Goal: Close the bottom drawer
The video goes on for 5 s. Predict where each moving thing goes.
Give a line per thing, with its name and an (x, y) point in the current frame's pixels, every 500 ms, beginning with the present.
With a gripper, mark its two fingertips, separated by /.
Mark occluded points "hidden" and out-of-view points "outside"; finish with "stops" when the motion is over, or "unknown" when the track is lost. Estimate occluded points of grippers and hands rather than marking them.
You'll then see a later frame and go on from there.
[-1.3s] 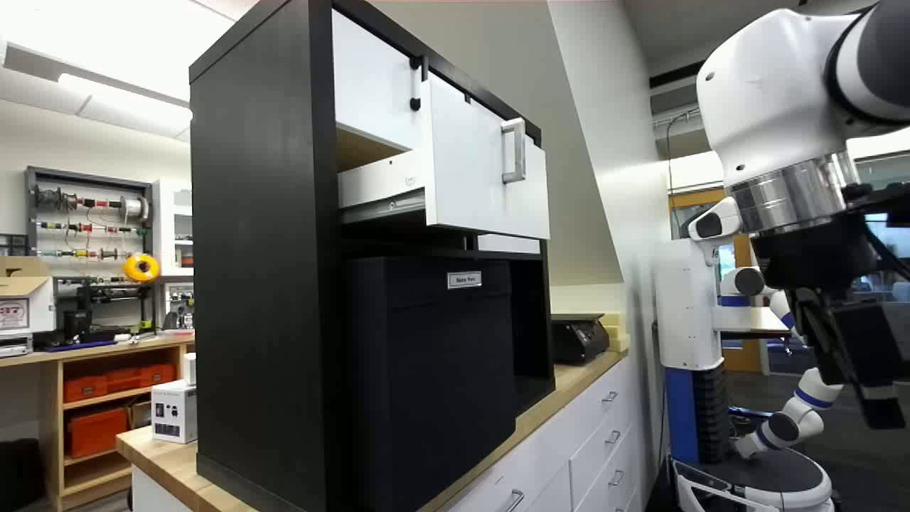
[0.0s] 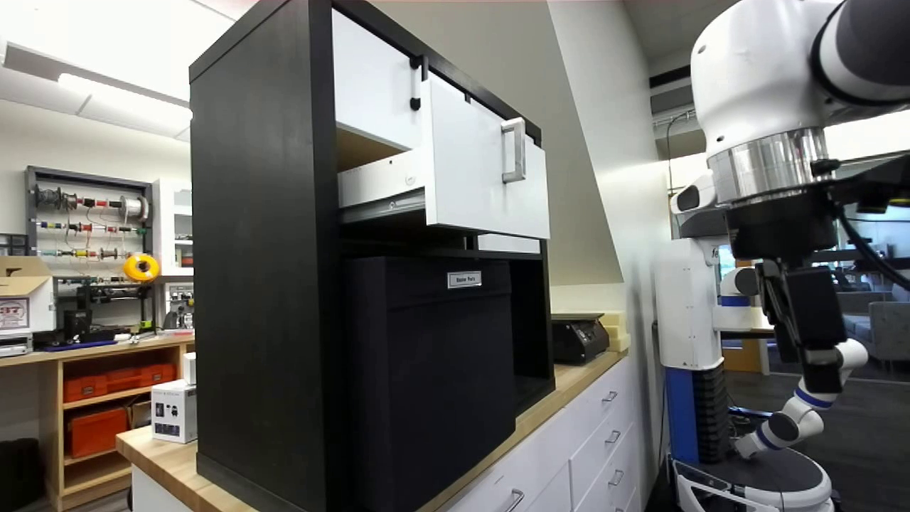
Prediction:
gripper: (793, 362)/(822, 391) (733, 296)/(743, 305) (671, 234)/(669, 229) (669, 231)/(667, 226) (655, 215)/(649, 211) (627, 171)/(611, 166) (593, 149)/(569, 140) (558, 144)/(530, 132) (537, 147)/(511, 138) (522, 150)/(510, 146) (516, 149)/(511, 148)

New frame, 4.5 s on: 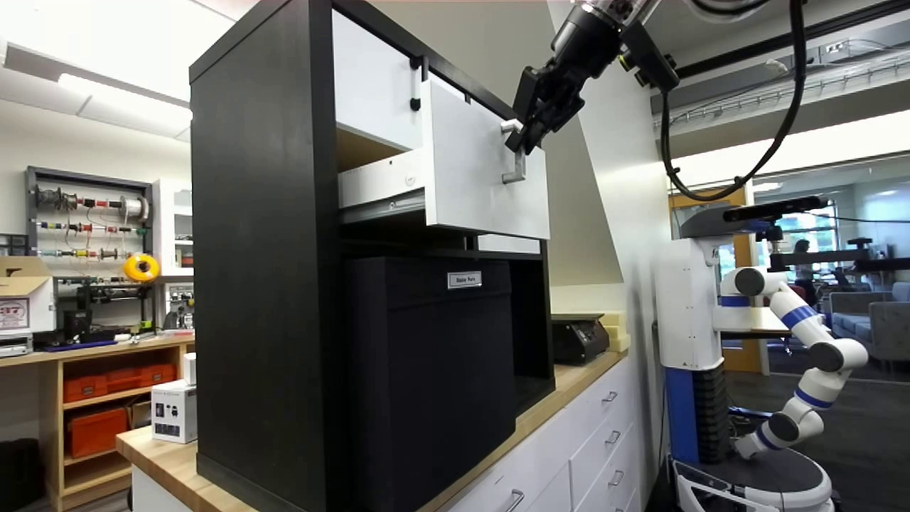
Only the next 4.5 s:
white drawer with silver handle: (464, 168) (460, 169) (448, 174) (433, 179) (416, 185) (407, 190) stops
gripper: (521, 150)/(510, 147) (516, 149)/(511, 148) (513, 151)/(508, 150) (485, 159)/(480, 158) (448, 169)/(443, 168) (428, 176)/(423, 175) (430, 177)/(422, 176) (453, 172)/(429, 174) (476, 176)/(442, 176) (494, 184)/(461, 186)

